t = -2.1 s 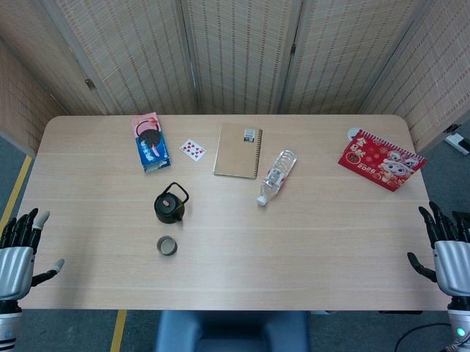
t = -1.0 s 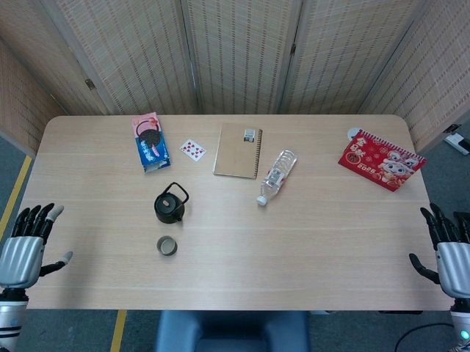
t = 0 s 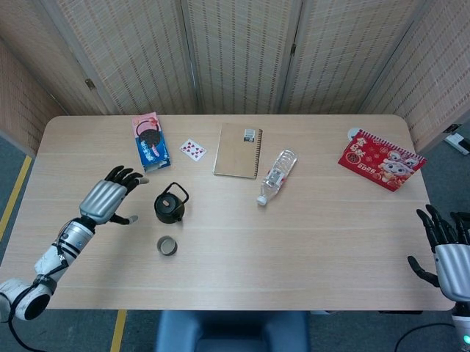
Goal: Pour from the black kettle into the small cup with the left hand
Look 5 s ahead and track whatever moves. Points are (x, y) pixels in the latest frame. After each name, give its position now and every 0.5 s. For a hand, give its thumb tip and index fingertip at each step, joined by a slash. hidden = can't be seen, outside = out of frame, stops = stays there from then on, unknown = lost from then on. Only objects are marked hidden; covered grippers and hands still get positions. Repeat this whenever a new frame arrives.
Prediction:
black kettle: (170, 206) (170, 206) (170, 206) (170, 206) (170, 207) (167, 208) (164, 210) (163, 211) (162, 213) (162, 213) (166, 208)
left robot hand: (137, 217)/(148, 180) (159, 210)/(166, 176) (184, 208)/(179, 182) (196, 208)/(189, 183) (192, 207)/(181, 187) (187, 204)/(175, 187) (170, 207)/(156, 190) (157, 213)/(148, 192) (147, 223)/(152, 188) (141, 228)/(158, 188) (144, 219)/(160, 180)
right robot hand: (409, 257)/(418, 210) (411, 258)/(421, 211) (413, 259)/(422, 213) (413, 259)/(422, 213) (416, 262)/(427, 215) (419, 262)/(430, 215) (415, 260)/(426, 213) (413, 259)/(424, 212) (415, 259)/(425, 212) (416, 260)/(427, 213) (418, 261)/(429, 214)

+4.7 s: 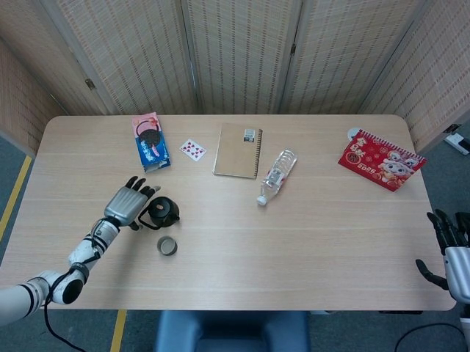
black kettle: (162, 213) (168, 205) (169, 204) (169, 204) (169, 204) (169, 204) (169, 204) (168, 207) (164, 209) (160, 212) (158, 213)
left robot hand: (142, 227)/(159, 188) (145, 214)/(161, 176) (145, 219)/(159, 189) (145, 228)/(158, 203) (147, 233)/(160, 208) (148, 237)/(161, 211) (149, 239)/(161, 213) (146, 242)/(157, 217) (141, 245)/(154, 221) (144, 247)/(150, 226) (145, 242)/(152, 223)
right robot hand: (417, 260)/(428, 213) (418, 261)/(429, 214) (419, 259)/(431, 211) (421, 258)/(433, 210) (423, 260)/(436, 213) (424, 261)/(437, 213) (424, 261)/(438, 213) stops

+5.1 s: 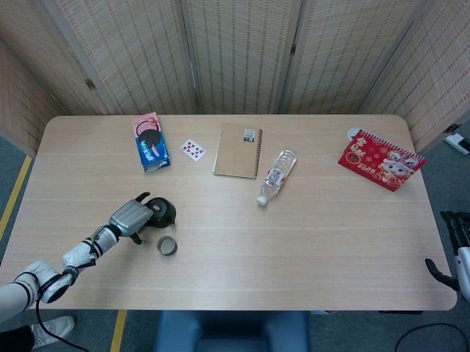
black kettle: (158, 213) (155, 214) (153, 216) (153, 217) (149, 214) (142, 210) (140, 207) (138, 207) (138, 212) (139, 218) (140, 222)
left robot hand: (145, 241)/(153, 221) (147, 235)/(155, 217) (150, 232)/(154, 216) (155, 230)/(153, 215) (161, 223)/(149, 210) (157, 204)/(143, 207) (155, 199)/(140, 204) (152, 202)/(139, 204) (150, 207)/(138, 210) (151, 213)/(139, 216) (152, 219)/(140, 221)

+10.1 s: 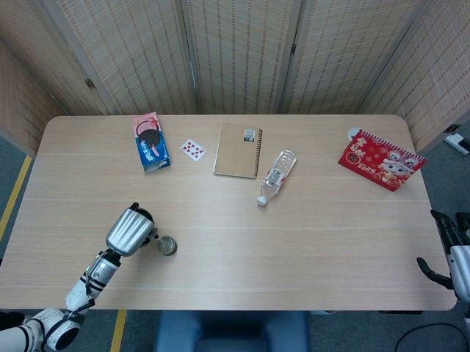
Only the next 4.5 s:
black kettle: (137, 225) (148, 228) (151, 221) (145, 213) (142, 210) (141, 208) (142, 210) stops
left robot hand: (149, 227)/(139, 231) (160, 225)/(146, 227) (156, 213)/(142, 216) (153, 204)/(137, 206) (151, 194)/(136, 201) (154, 196)/(138, 201) (159, 202)/(142, 203) (159, 204)/(144, 199) (153, 200)/(144, 187) (127, 204)/(118, 192)

